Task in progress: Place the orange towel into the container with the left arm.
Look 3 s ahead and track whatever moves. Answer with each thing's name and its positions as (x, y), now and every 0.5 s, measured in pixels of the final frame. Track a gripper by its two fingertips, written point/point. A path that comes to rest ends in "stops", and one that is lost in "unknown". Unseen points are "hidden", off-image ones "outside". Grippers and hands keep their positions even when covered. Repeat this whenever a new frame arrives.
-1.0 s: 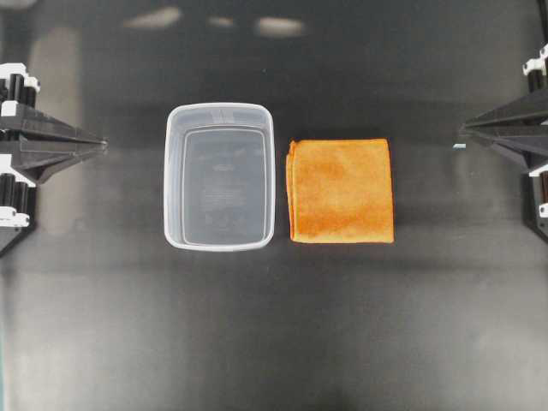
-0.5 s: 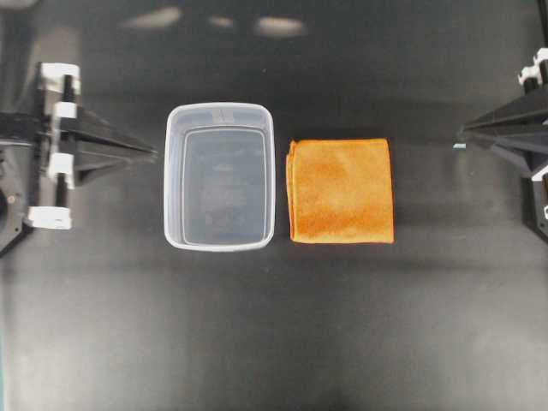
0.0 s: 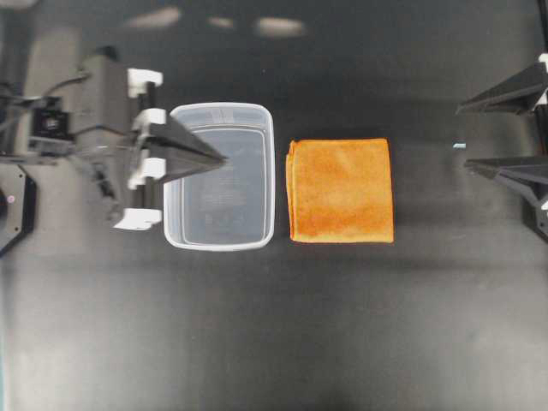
orange towel: (340, 191) (340, 191) (340, 191) (340, 191) (341, 189) (343, 182) (269, 167)
robot's left gripper: (221, 155)/(221, 163) (294, 127)/(299, 192) (345, 146)/(343, 204) (344, 153)/(343, 206) (341, 175)/(341, 201) (354, 184)/(353, 193) (271, 150)/(270, 161)
robot's right gripper: (474, 172)/(464, 103) (492, 167)/(481, 99) (504, 164)/(492, 95) (546, 154)/(531, 81) (546, 154)/(531, 82) (540, 158)/(526, 86) (538, 159)/(523, 88)

